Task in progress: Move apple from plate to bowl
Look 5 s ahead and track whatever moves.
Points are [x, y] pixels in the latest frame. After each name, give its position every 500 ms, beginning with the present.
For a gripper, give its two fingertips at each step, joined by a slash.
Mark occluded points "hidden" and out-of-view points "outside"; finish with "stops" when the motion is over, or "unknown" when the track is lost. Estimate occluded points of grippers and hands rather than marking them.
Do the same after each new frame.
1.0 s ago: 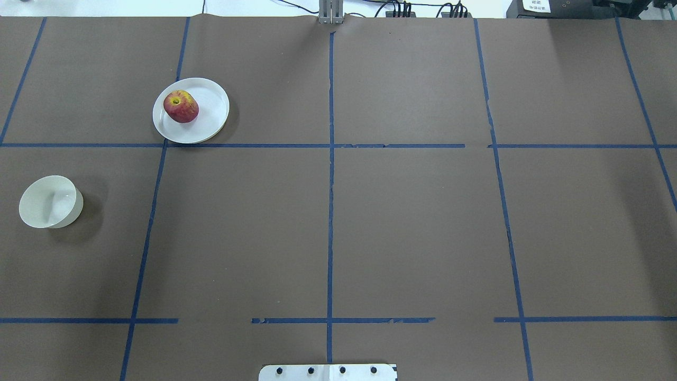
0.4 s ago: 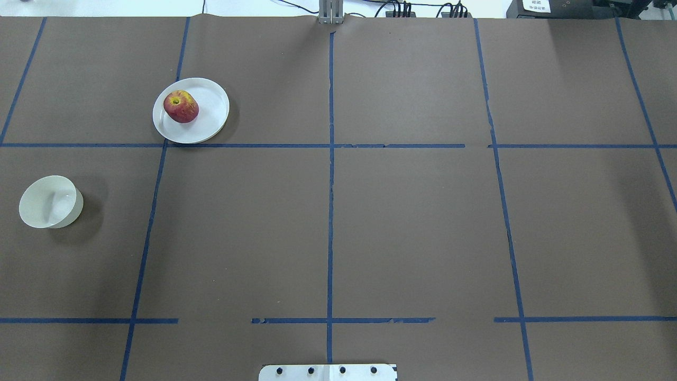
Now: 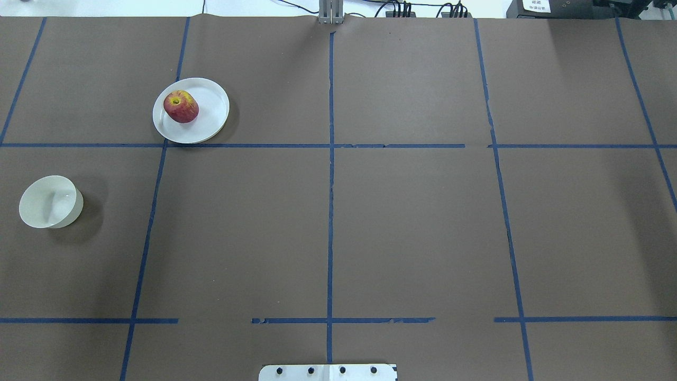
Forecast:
red apple: [181, 106] [181, 106] [181, 106] [181, 106] [181, 106] [181, 106] [181, 106] [181, 106] [180, 101] [178, 94] [144, 93]
robot's left gripper: outside outside outside/[9, 101] [114, 107]/[154, 107] [138, 95]/[177, 94] [151, 93]/[189, 92] [159, 101]/[196, 100] [160, 108]/[196, 107] [164, 112]/[198, 111] [168, 105]/[195, 104] [138, 89]/[168, 87]

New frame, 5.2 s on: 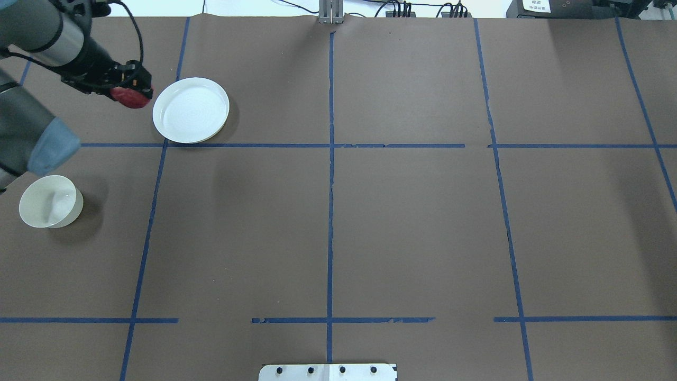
red apple: [130, 93] [87, 121] [44, 149] [30, 168] [37, 183] [39, 196] [42, 203] [44, 210] stops
robot's left gripper: [118, 98]/[149, 96] [25, 149]/[59, 152] [2, 167]/[35, 168] [15, 173]/[46, 174] [20, 189]/[51, 190] [24, 201]/[54, 202] [27, 204]/[58, 206] [21, 202]/[61, 205] [17, 194]/[57, 198] outside outside

